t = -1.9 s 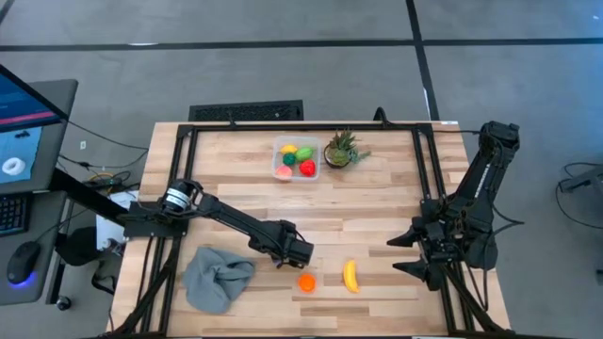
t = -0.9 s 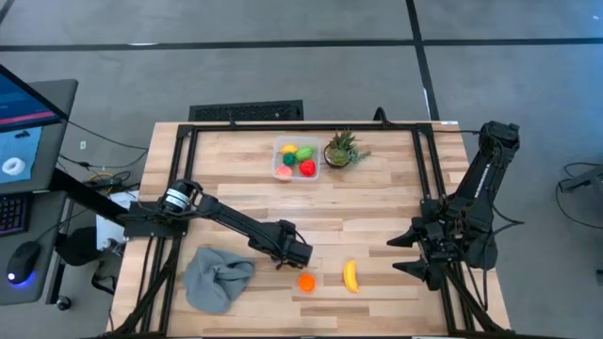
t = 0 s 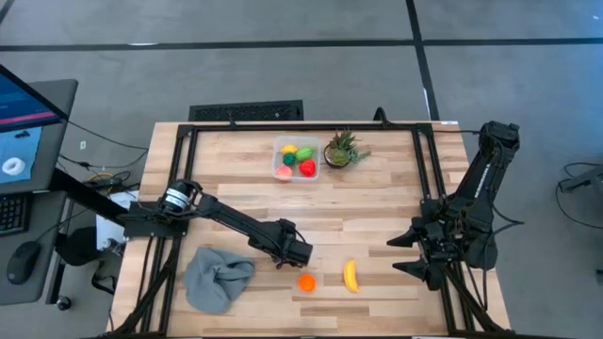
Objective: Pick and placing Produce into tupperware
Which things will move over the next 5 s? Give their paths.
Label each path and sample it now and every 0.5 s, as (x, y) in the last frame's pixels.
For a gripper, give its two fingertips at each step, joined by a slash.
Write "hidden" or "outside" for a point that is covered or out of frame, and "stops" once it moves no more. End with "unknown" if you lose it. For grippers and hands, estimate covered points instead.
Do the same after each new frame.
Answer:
robot's left gripper: (275, 246)/(287, 252) (282, 236)/(294, 242) (296, 218)/(308, 225) (302, 203)/(315, 211) (298, 187)/(310, 195) (295, 172)/(307, 180) (293, 162)/(305, 171) (291, 154)/(302, 163) (292, 153)/(303, 163) (306, 152)/(317, 162) (324, 159)/(333, 172)
robot's right gripper: (393, 266)/(387, 243) (393, 265)/(387, 243) (393, 265)/(387, 243) (393, 265)/(387, 243) (393, 265)/(387, 243) (393, 265)/(387, 244) (389, 259)/(385, 239) (383, 251)/(381, 232) stops

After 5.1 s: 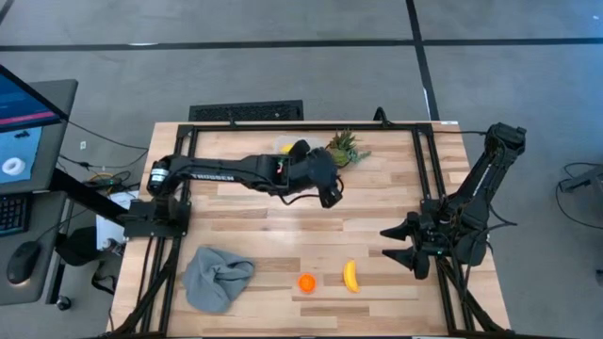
dark blue toy berry: hidden (340, 164) (350, 153) (346, 135) (332, 113) (307, 104) (287, 106) (272, 125) (271, 139) (281, 147) (287, 151)
robot's left gripper: (328, 161)/(337, 174) (340, 152)/(349, 166) (355, 147)/(361, 162) (353, 128)/(358, 143) (343, 105)/(347, 121) (328, 92)/(330, 109) (289, 101)/(295, 114) (273, 122)/(281, 131) (269, 130)/(277, 137) (286, 142)/(293, 148) (298, 145)/(306, 151)
robot's right gripper: (383, 252)/(381, 233) (383, 254)/(380, 235) (383, 254)/(380, 235) (383, 252)/(380, 234) (378, 245)/(377, 228) (374, 239)/(375, 223) (369, 231)/(372, 216) (360, 225)/(364, 211) (356, 215)/(361, 202) (356, 214)/(361, 202) (350, 221)/(357, 209)

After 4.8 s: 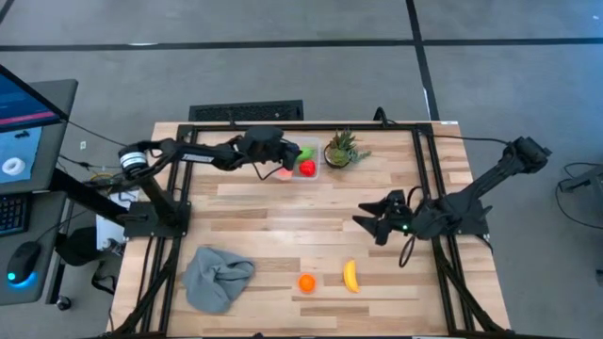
robot's left gripper: (294, 145)/(302, 151) (299, 143)/(306, 149) (290, 141)/(298, 147) (290, 141)/(300, 149) (296, 134)/(304, 145) (298, 161)/(303, 175) (299, 208)/(300, 224) (296, 233)/(297, 251) (307, 263)/(306, 283) (315, 267)/(312, 290) (310, 267)/(308, 290)
robot's right gripper: (353, 216)/(359, 204) (347, 224)/(354, 213) (347, 224)/(353, 213) (347, 224)/(353, 213) (347, 226)/(353, 214) (347, 228)/(352, 215) (348, 233)/(352, 219) (355, 256)/(356, 239) (362, 267)/(362, 249) (375, 283)/(372, 264) (378, 284)/(375, 264)

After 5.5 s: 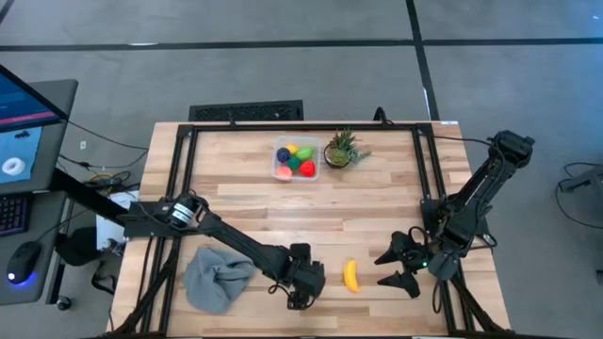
robot's left gripper: (309, 268)/(308, 291) (309, 268)/(308, 291) (309, 266)/(309, 288) (308, 270)/(309, 291) (309, 270)/(309, 287) (311, 265)/(311, 281) (319, 249)/(320, 266) (310, 226)/(312, 242) (307, 196)/(313, 212) (296, 164)/(305, 182) (301, 161)/(305, 184)

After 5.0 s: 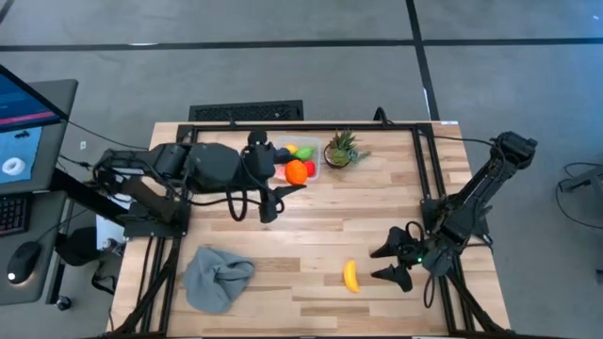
toy orange: (296, 172) (280, 159) (272, 150) (269, 142) (287, 142) (298, 142) stops
robot's left gripper: (301, 161)/(305, 184) (288, 149)/(290, 171) (266, 140)/(271, 156) (273, 136)/(278, 148) (290, 139)/(295, 148) (301, 139)/(306, 148) (299, 140)/(304, 149) (299, 140)/(305, 151) (302, 137)/(306, 148) (277, 154)/(278, 169) (255, 172)/(258, 187)
robot's right gripper: (372, 276)/(371, 256) (363, 266)/(364, 249) (352, 249)/(356, 234) (346, 233)/(351, 221) (344, 227)/(351, 216) (343, 221)/(350, 211) (343, 220)/(350, 210) (343, 220)/(350, 210) (345, 232)/(351, 222) (362, 259)/(365, 251) (360, 267)/(369, 260)

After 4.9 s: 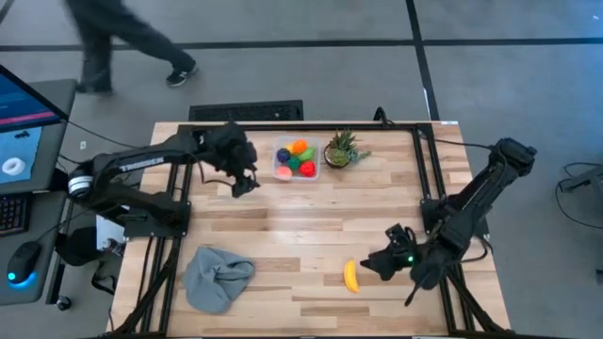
robot's left gripper: (259, 168)/(261, 183) (246, 175)/(249, 190) stops
robot's right gripper: (361, 261)/(369, 254) (354, 276)/(369, 272) (345, 282)/(362, 278) (341, 278)/(359, 273) (341, 272)/(359, 267) (342, 274)/(360, 269) (342, 278)/(360, 273) (342, 281)/(359, 277) (348, 280)/(358, 277) stops

